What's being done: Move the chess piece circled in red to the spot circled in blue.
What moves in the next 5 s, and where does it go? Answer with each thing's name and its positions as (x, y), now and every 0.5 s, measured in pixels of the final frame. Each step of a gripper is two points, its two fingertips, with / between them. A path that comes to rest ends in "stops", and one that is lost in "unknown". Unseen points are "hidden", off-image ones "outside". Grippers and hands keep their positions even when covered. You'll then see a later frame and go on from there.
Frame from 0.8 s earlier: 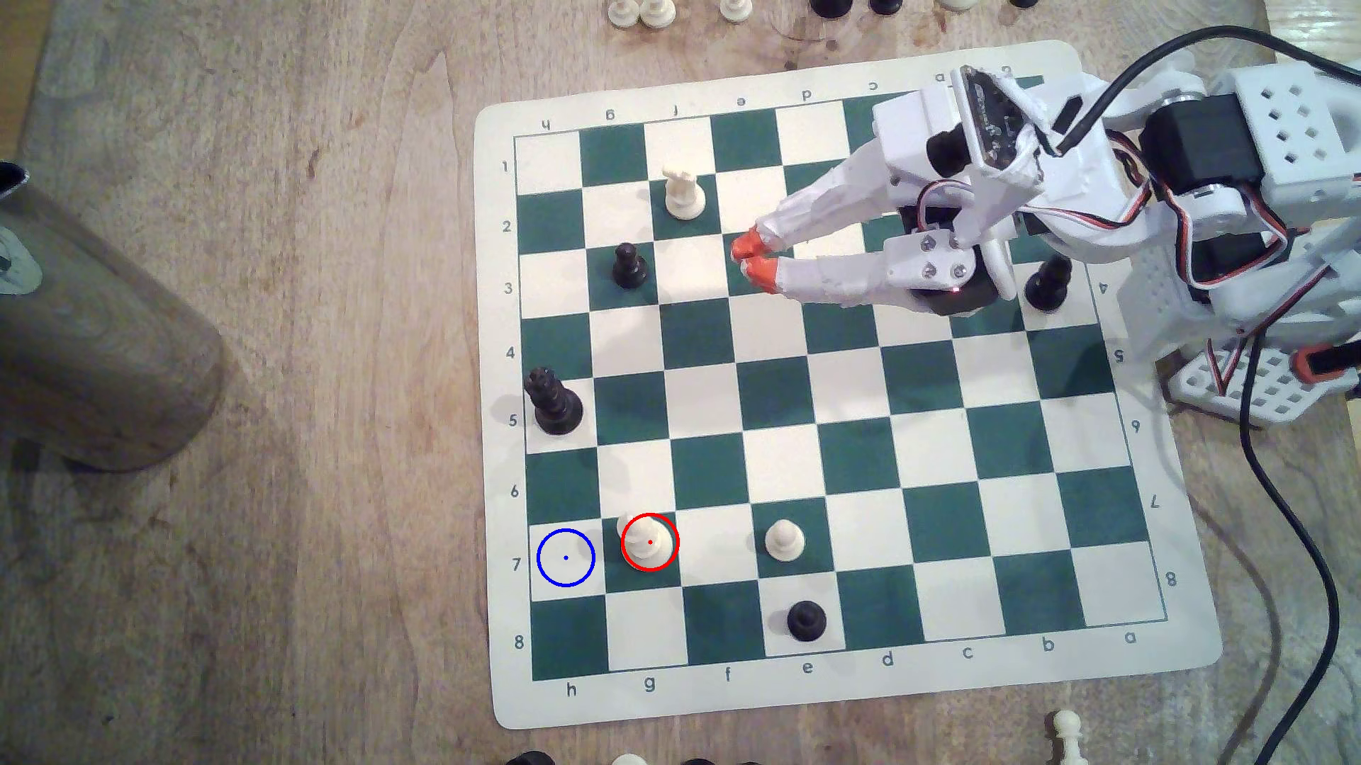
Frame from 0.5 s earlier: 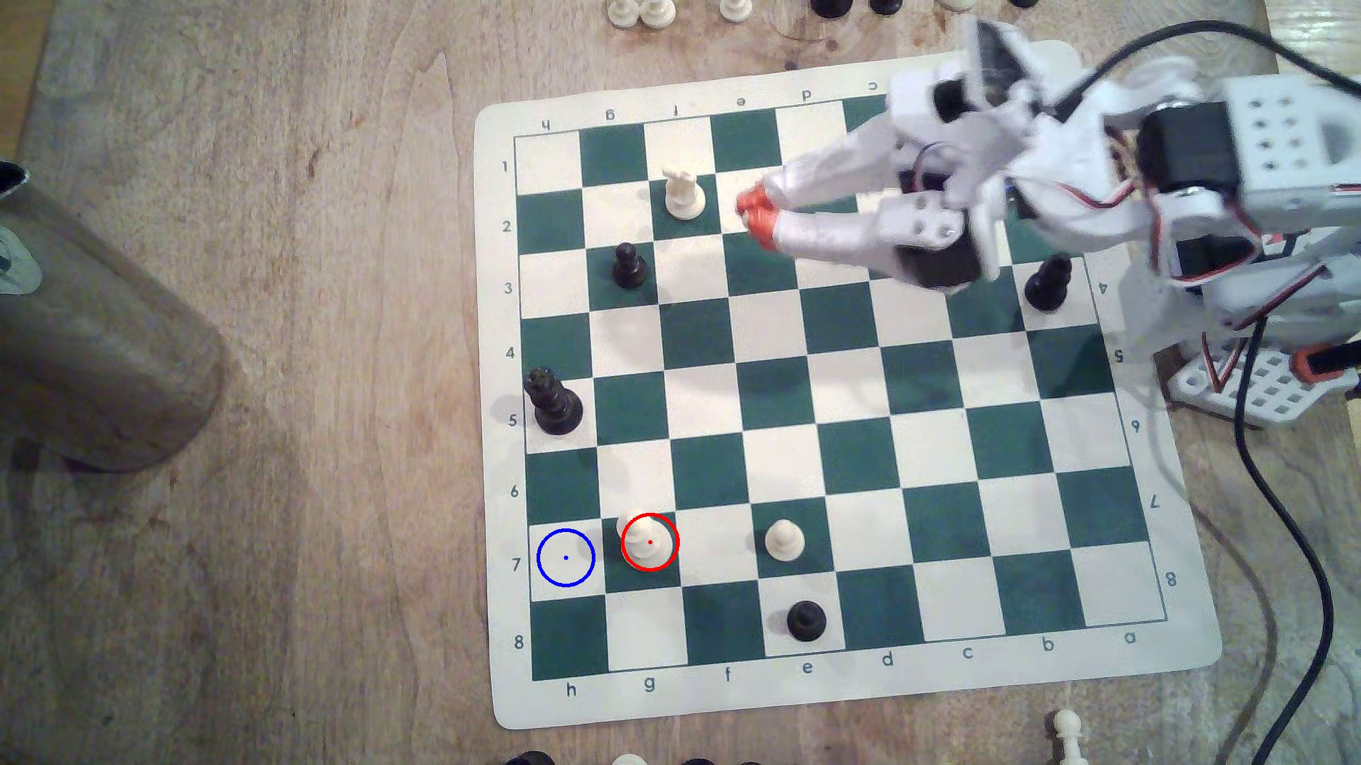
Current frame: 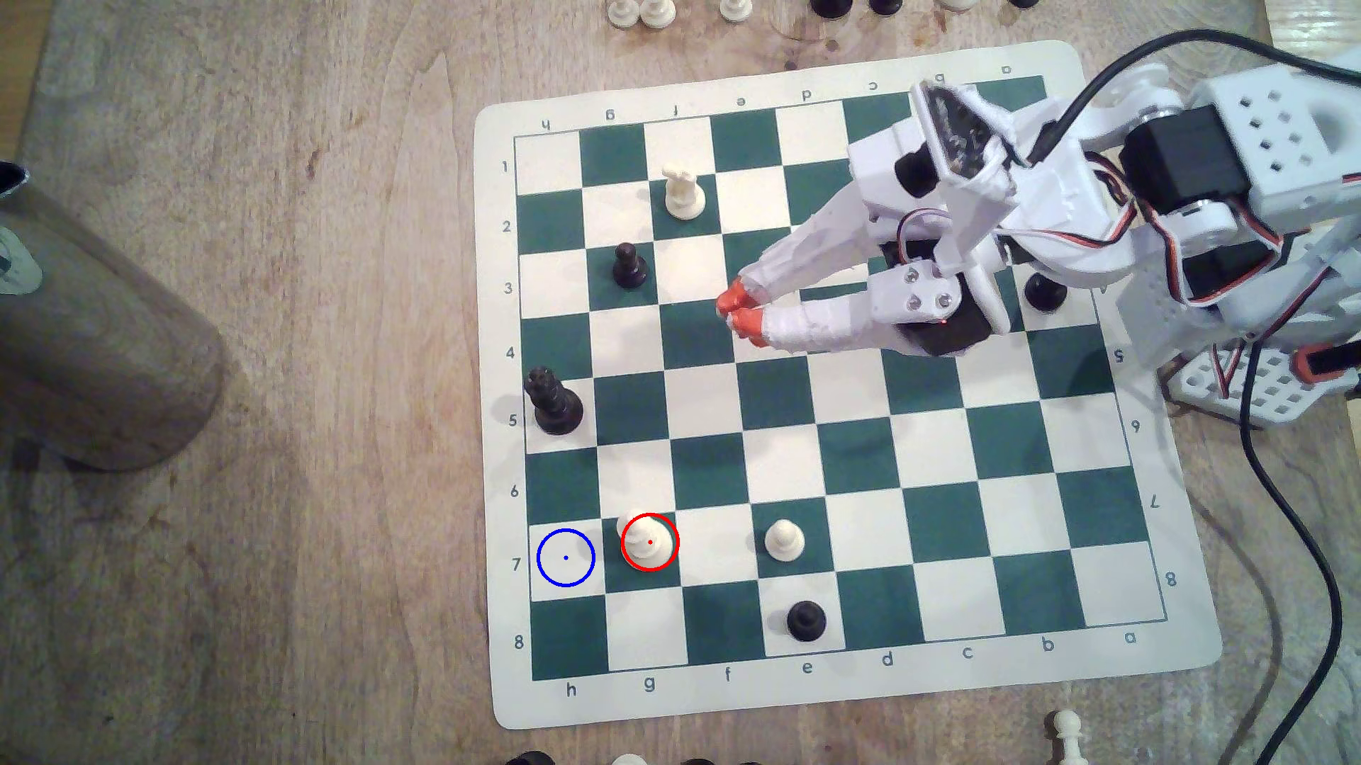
white chess piece: (644, 538) (644, 538) (644, 538) (644, 538) (644, 538) (644, 538) (644, 538) (615, 535) (584, 537) (555, 550) (559, 550)
gripper: (720, 316)/(720, 316) (691, 448)/(691, 448) (679, 467)/(684, 478) (658, 492)/(666, 516) (649, 515)/(664, 555) (623, 514)/(635, 549) (621, 524)/(631, 554) (626, 521)/(632, 540) (566, 537)/(571, 556) (536, 544)/(540, 563) (544, 536)/(549, 554)

